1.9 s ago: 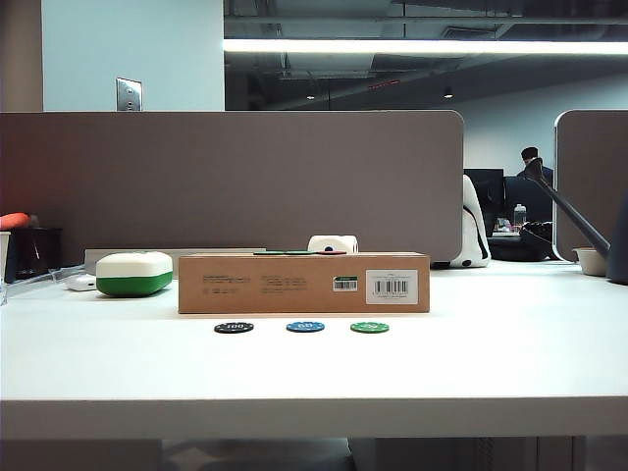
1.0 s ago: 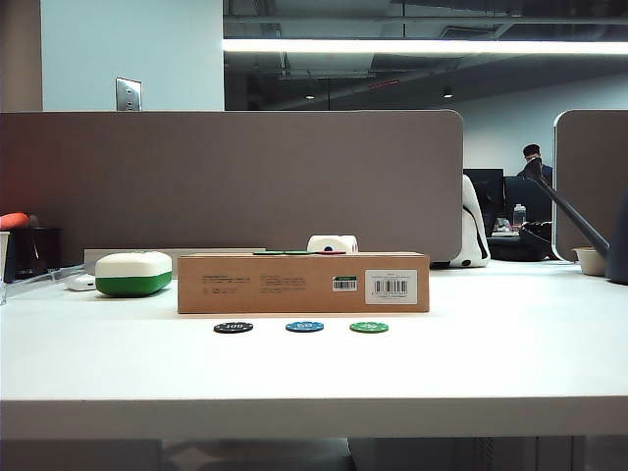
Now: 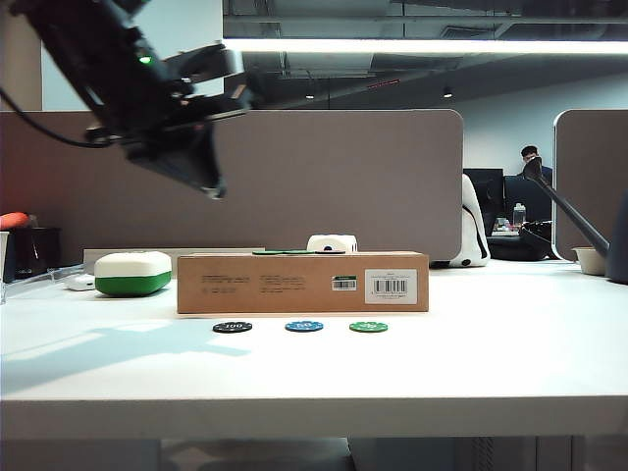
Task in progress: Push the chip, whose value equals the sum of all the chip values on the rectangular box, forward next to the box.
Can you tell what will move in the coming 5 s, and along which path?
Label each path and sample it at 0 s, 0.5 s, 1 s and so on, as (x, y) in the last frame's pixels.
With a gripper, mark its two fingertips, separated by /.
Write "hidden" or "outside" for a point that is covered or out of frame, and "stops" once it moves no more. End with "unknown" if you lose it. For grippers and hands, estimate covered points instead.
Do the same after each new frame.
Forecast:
robot's left gripper: (225, 194)/(225, 194) (240, 189)/(240, 189) stops
robot's right gripper: outside outside outside outside (611, 127)/(611, 127) (410, 230)/(410, 230) (297, 303)/(297, 303) (307, 332)/(307, 332) (302, 330)/(302, 330) stops

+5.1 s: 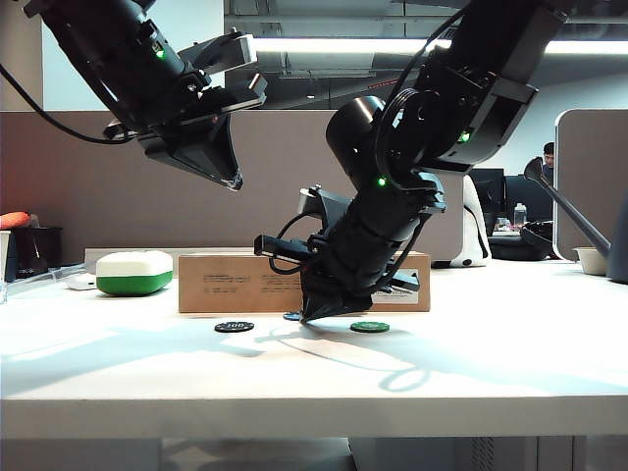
robot's left gripper: (243, 185)/(243, 185) (243, 185)/(243, 185) (243, 185)/(243, 185) (243, 185)/(243, 185) (243, 185)/(243, 185) (243, 184)/(243, 184) (243, 184)/(243, 184) (231, 115)/(231, 115) outside outside outside
robot's right gripper: (303, 324)/(303, 324) (306, 320)/(306, 320) (308, 318)/(308, 318) (314, 269)/(314, 269) (352, 269)/(352, 269) (430, 200)/(430, 200) (494, 213)/(494, 213) stops

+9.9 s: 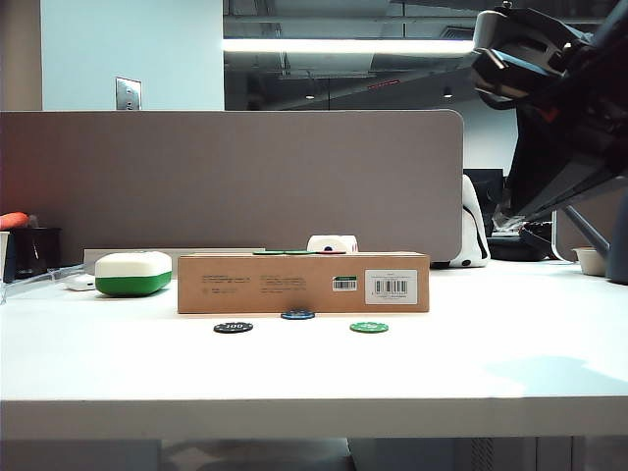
robot's right gripper: (498, 218)/(498, 218) (498, 218)/(498, 218) (565, 137)/(565, 137) outside outside outside outside outside outside outside outside

